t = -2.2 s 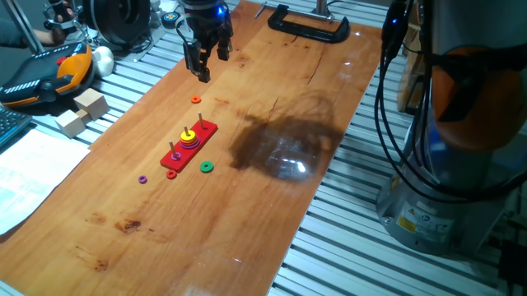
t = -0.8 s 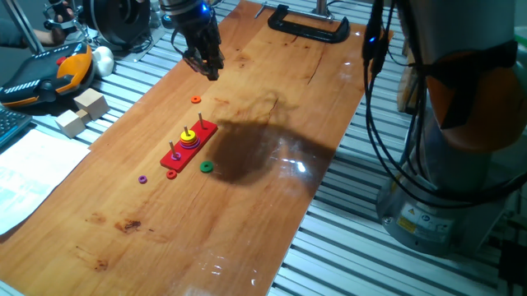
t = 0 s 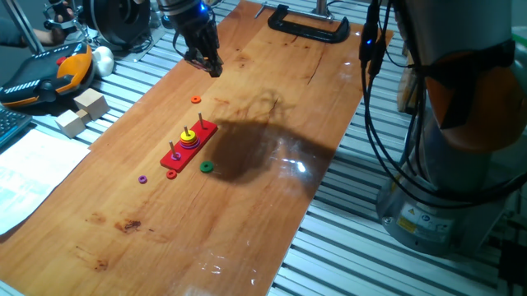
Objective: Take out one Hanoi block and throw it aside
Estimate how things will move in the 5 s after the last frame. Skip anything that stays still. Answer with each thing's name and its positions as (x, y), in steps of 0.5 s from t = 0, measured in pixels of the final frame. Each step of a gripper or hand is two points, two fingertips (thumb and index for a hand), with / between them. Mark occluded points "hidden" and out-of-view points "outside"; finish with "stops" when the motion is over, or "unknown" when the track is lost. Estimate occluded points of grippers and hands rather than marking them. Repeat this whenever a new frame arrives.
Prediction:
human hand: (61, 19)/(71, 12) (61, 19)/(71, 11) (61, 17)/(71, 10) (54, 11)/(64, 6) (44, 2)/(54, 1) outside outside outside (39, 9)/(49, 5) (40, 13)/(51, 8) (40, 15)/(52, 11)
gripper: (217, 73)/(217, 73) (217, 73)/(217, 73) (217, 73)/(217, 73) (216, 73)/(216, 73) (216, 73)/(216, 73) (213, 75)/(213, 75) (197, 88)/(202, 80) (182, 109)/(193, 92) (179, 121)/(191, 103) (177, 128)/(190, 110) (177, 134)/(189, 116)

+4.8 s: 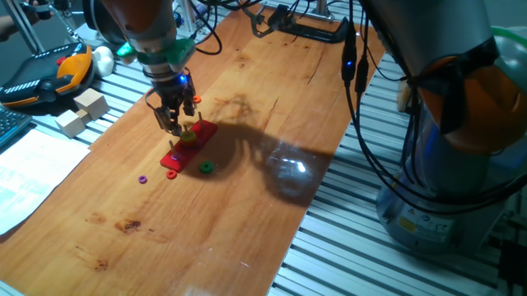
gripper: (177, 133)/(189, 114) (177, 137)/(190, 119) (180, 140)/(192, 122) (182, 143)/(193, 125) (183, 143)/(193, 127) (184, 142)/(192, 129) (184, 141)/(191, 130) (185, 140)/(191, 130) (184, 139)/(190, 129) (184, 137)/(189, 128) (182, 131)/(187, 121)

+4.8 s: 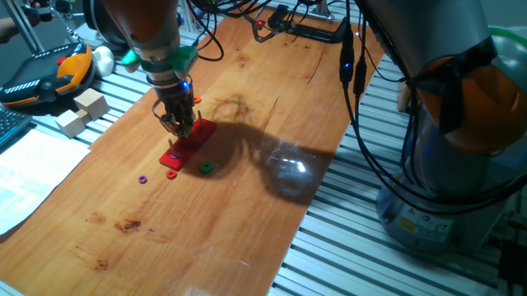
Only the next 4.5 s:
yellow ring: (185, 129) (182, 123) (175, 118) (170, 124) (168, 129) (174, 146) (183, 171) (186, 176) stops
human hand: (40, 16)/(52, 11) (38, 12)/(49, 7) (33, 8)/(44, 4) (29, 9)/(40, 5) (28, 10)/(39, 6) (29, 12)/(40, 7) (28, 10)/(39, 6) (30, 7)/(40, 3) (33, 4)/(43, 1) (34, 3)/(43, 1)
gripper: (183, 134)/(188, 125) (180, 126)/(186, 116) (173, 121)/(180, 112) (165, 125)/(173, 115) (164, 134)/(173, 124) (164, 138)/(174, 127) (162, 140)/(176, 126) (174, 128)/(181, 120) (184, 119)/(184, 119) (187, 118)/(187, 118)

